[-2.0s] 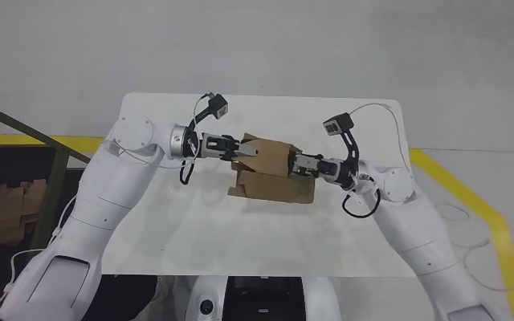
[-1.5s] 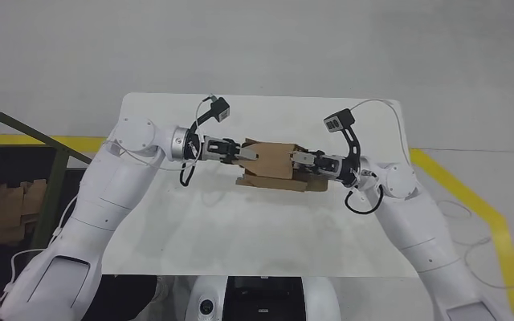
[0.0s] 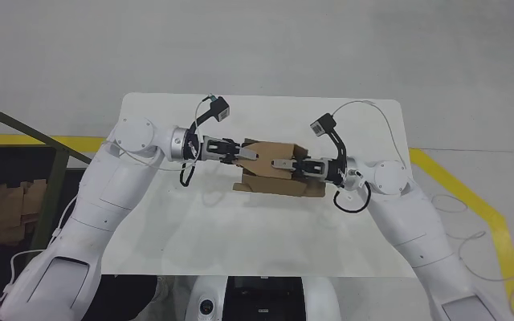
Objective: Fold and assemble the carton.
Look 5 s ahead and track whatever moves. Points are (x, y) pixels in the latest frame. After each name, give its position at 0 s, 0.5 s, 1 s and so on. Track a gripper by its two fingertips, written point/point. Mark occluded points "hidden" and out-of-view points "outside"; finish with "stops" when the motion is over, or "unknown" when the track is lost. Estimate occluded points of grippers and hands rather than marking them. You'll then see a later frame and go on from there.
brown cardboard carton: (277, 169) (276, 170) (274, 171) (272, 173) (270, 176) (269, 179) (270, 178) (275, 170) (280, 162) (282, 154) (286, 145)
robot's left gripper: (259, 156)/(259, 156) (248, 159)/(249, 146) (256, 158)/(255, 145) (265, 157)/(270, 147) (256, 145)/(258, 130) (254, 141)/(259, 125) (258, 143)/(263, 128) (249, 130)/(255, 119) (244, 124)/(251, 120) (252, 134)/(258, 134) (255, 139)/(260, 139)
robot's right gripper: (272, 162)/(272, 162) (271, 161)/(271, 161) (267, 163)/(267, 163) (266, 164)/(266, 164) (273, 161)/(273, 161) (266, 174)/(266, 174) (258, 179)/(258, 179) (266, 168)/(265, 168) (278, 150)/(278, 150) (279, 143)/(279, 143) (282, 135)/(282, 135)

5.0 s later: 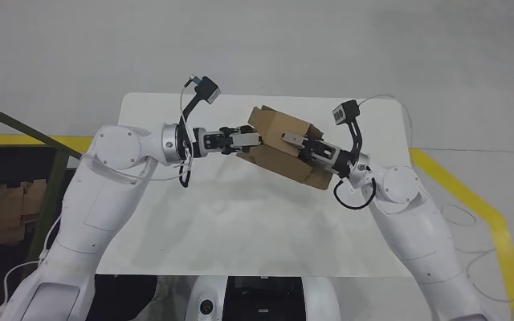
brown cardboard carton: (286, 145) (289, 136) (286, 131) (284, 134) (285, 135) (293, 153) (297, 158) (300, 162) (304, 160) (307, 152) (304, 153)
robot's left gripper: (255, 139)/(260, 139) (260, 147)/(265, 151) (265, 152)/(272, 154) (264, 148)/(270, 148) (263, 150)/(269, 151) (235, 133)/(232, 125) (226, 141)/(222, 135) (226, 141)/(222, 135) (225, 149)/(222, 149) (221, 123)/(217, 152) (223, 114)/(230, 165)
robot's right gripper: (282, 135)/(282, 135) (285, 124)/(285, 124) (281, 124)/(281, 124) (271, 131)/(271, 131) (272, 129)/(272, 129) (284, 148)/(283, 148) (289, 163)/(289, 163) (289, 162)/(289, 162) (296, 160)/(296, 160) (300, 150)/(300, 150) (297, 151)/(297, 151)

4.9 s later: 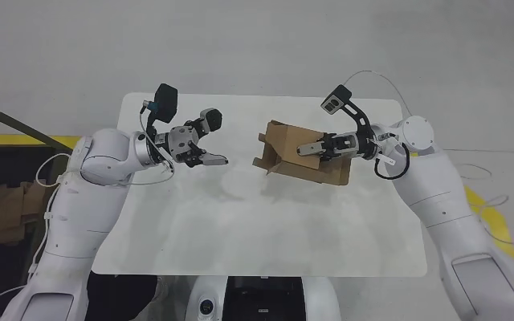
brown cardboard carton: (304, 153) (304, 153) (304, 153) (304, 153) (301, 155) (300, 157) (298, 159) (295, 162) stops
robot's left gripper: (221, 115)/(226, 164) (223, 114)/(230, 165) (225, 116)/(233, 167) (236, 132)/(246, 185) (253, 152)/(253, 209) (262, 161)/(254, 220) (264, 159)/(253, 219) (268, 158)/(255, 218) (269, 155)/(256, 216) (270, 157)/(258, 211) (271, 165)/(265, 194)
robot's right gripper: (297, 151)/(297, 151) (297, 151)/(297, 151) (297, 151)/(297, 151) (297, 151)/(297, 151) (294, 152)/(294, 152) (292, 154)/(292, 154) (288, 158)/(288, 158) (285, 163)/(284, 163) (285, 165)/(285, 165) stops

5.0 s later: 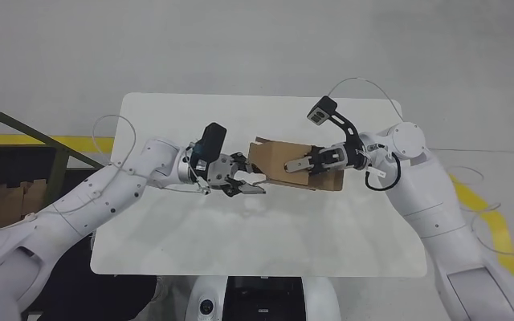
brown cardboard carton: (296, 165) (295, 166) (294, 167) (293, 168) (293, 167) (294, 168) (294, 170) (292, 171) stops
robot's left gripper: (271, 165)/(265, 194) (269, 163)/(264, 186) (267, 159)/(264, 178) (272, 159)/(269, 179) (271, 156)/(268, 178) (252, 135)/(252, 162) (245, 119)/(248, 143) (255, 120)/(258, 150) (249, 116)/(253, 165) (241, 106)/(245, 152) (251, 112)/(255, 152)
robot's right gripper: (285, 168)/(284, 168) (284, 169)/(284, 169) (283, 170)/(283, 170) (282, 171)/(282, 171) (283, 170)/(282, 170) (285, 170)/(285, 170) (282, 175)/(282, 175) (280, 175)/(280, 175) (282, 174)/(282, 174) (280, 178)/(280, 178) (279, 178)/(279, 178)

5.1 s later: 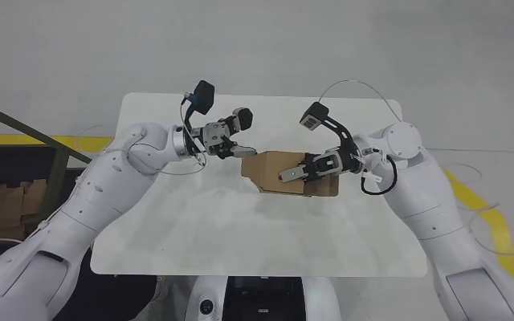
brown cardboard carton: (290, 173) (290, 173) (289, 175) (291, 172) (296, 166) (293, 169) (295, 165) (300, 163) (297, 165) (294, 166) (292, 167)
robot's left gripper: (252, 115)/(256, 156) (258, 121)/(261, 165) (262, 123)/(266, 168) (261, 122)/(265, 168) (249, 122)/(251, 169) (258, 130)/(263, 174) (257, 129)/(262, 173) (235, 119)/(243, 157) (247, 128)/(262, 162) (244, 121)/(259, 152) (243, 123)/(255, 151)
robot's right gripper: (279, 178)/(279, 178) (280, 178)/(280, 178) (278, 179)/(278, 179) (279, 177)/(279, 177) (287, 168)/(287, 168) (282, 172)/(282, 172) (284, 167)/(284, 167) (288, 163)/(288, 163) (282, 167)/(282, 167) (277, 169)/(277, 169) (274, 169)/(274, 169)

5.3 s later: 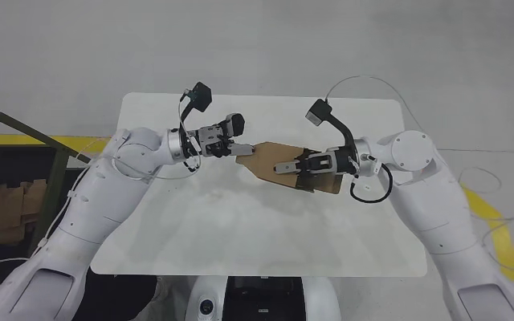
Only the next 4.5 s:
brown cardboard carton: (290, 167) (291, 167) (290, 169) (290, 171) (292, 170) (293, 171) (292, 172) (291, 173) (297, 177) (295, 182)
robot's left gripper: (244, 122)/(253, 152) (249, 130)/(256, 163) (242, 118)/(248, 148) (247, 126)/(253, 154) (251, 132)/(254, 162) (256, 137)/(258, 168) (261, 140)/(261, 170) (265, 141)/(265, 173) (244, 125)/(249, 156) (234, 122)/(240, 166)
robot's right gripper: (274, 169)/(274, 169) (273, 170)/(273, 170) (271, 172)/(271, 171) (271, 174)/(271, 174) (272, 174)/(272, 174) (274, 173)/(274, 173) (272, 176)/(272, 176) (270, 177)/(270, 177) (278, 179)/(278, 179) (277, 185)/(277, 185)

